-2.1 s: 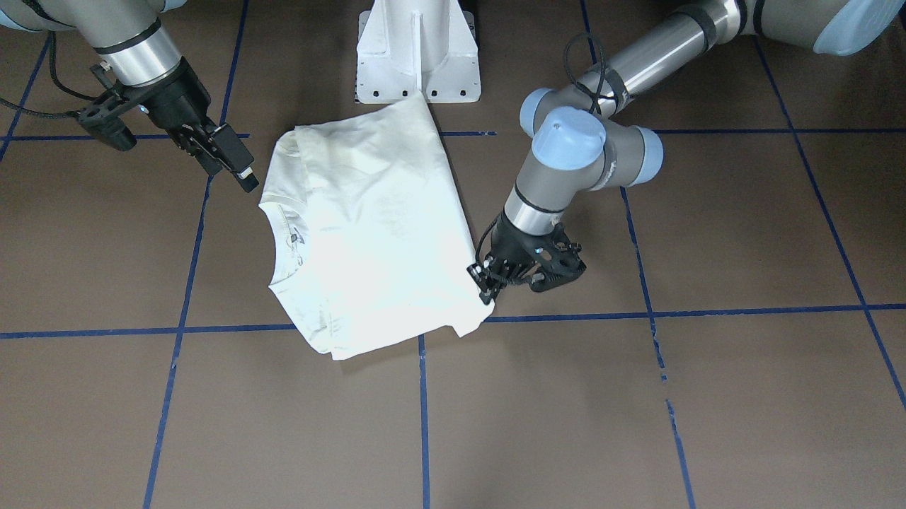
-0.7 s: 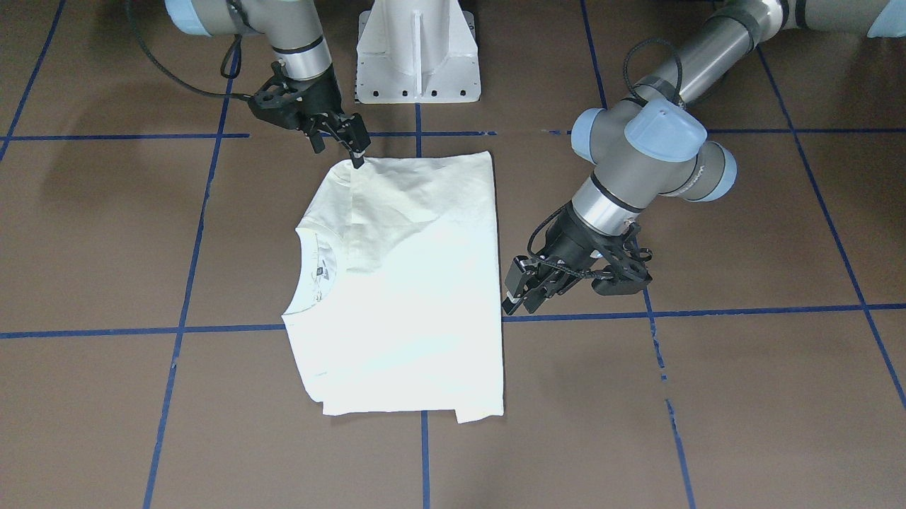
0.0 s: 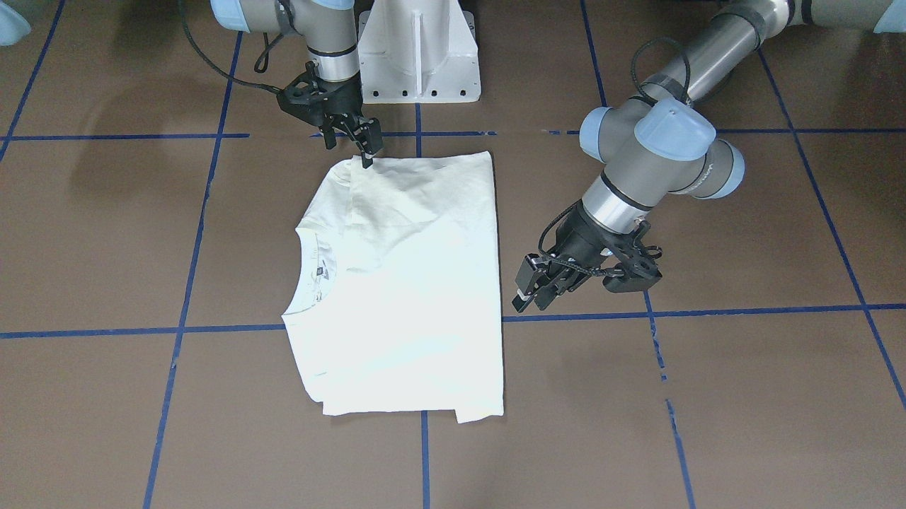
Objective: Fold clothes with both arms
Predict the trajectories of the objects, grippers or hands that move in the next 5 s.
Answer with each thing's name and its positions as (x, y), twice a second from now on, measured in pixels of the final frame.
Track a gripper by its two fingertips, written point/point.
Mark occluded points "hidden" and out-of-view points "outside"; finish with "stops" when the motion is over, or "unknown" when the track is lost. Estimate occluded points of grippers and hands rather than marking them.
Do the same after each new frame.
white t-shirt: (403, 290) (403, 290) (403, 290) (403, 290) (401, 283) (399, 276) (398, 274) (397, 272) stops
robot's left gripper: (537, 310)/(515, 311) (538, 310)/(516, 311) (537, 309)/(516, 311) (537, 309)/(516, 311) (538, 309)/(517, 310) (533, 285)/(513, 287) (511, 199)/(494, 201) (492, 170)/(475, 174) (493, 154)/(475, 159) (488, 150)/(476, 154) (478, 146)/(478, 146)
robot's right gripper: (367, 168)/(333, 150) (367, 171)/(336, 154) (369, 173)/(341, 157) (367, 176)/(343, 162) (357, 169)/(356, 169) (361, 149)/(359, 148) (356, 142)/(355, 142) stops

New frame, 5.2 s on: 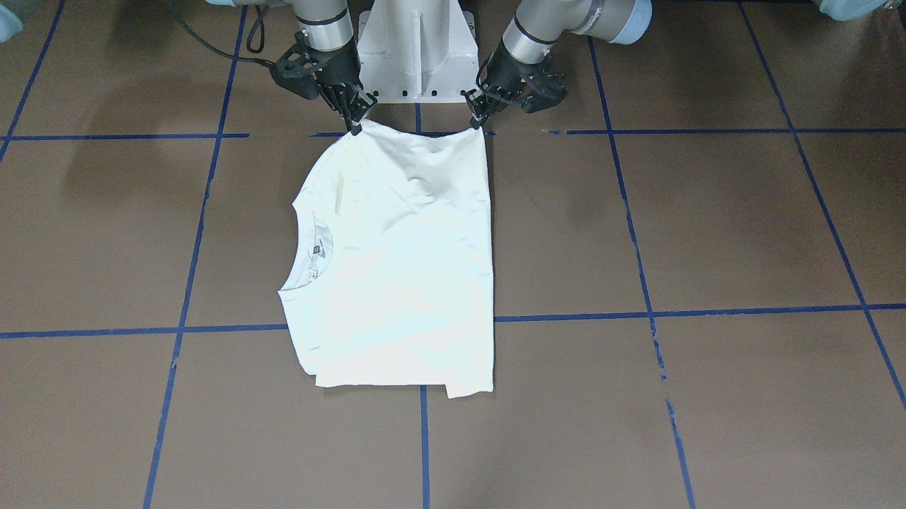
white t-shirt: (396, 263) (392, 218) (391, 219) (392, 234) (393, 252) (394, 264) stops
robot's left gripper: (474, 129)/(474, 129) (464, 77)/(464, 77) (472, 107)/(472, 107) (479, 174)/(479, 174) (480, 242)/(479, 243) (479, 292)/(478, 292) (496, 302)/(477, 305) (514, 285)/(511, 285) (507, 260)/(507, 260) (462, 239)/(462, 239) (455, 229)/(455, 229)
robot's right gripper: (356, 134)/(355, 133) (343, 91)/(342, 90) (322, 126)/(321, 125) (317, 198)/(316, 197) (321, 245)/(320, 245) (325, 283)/(324, 282) (330, 297)/(325, 294) (340, 298)/(318, 284) (328, 293)/(290, 269) (315, 286)/(277, 262) (308, 284)/(270, 260)

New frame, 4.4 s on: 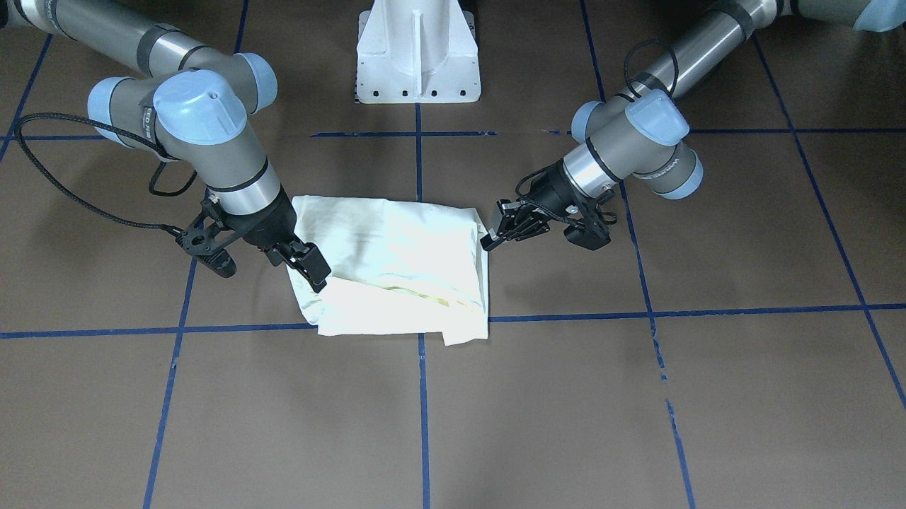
robot's left gripper: (469, 244)/(469, 244) (453, 229)/(452, 229) (463, 233)/(463, 233) (480, 238)/(480, 238) (509, 243)/(509, 243) (593, 241)/(592, 241) (768, 233)/(767, 233) outside outside outside outside
robot's right gripper: (317, 287)/(279, 263) (310, 284)/(272, 261) (305, 283)/(267, 260) (300, 284)/(262, 261) (289, 284)/(250, 261) (233, 274)/(191, 253) (68, 272)/(15, 261) outside outside outside outside

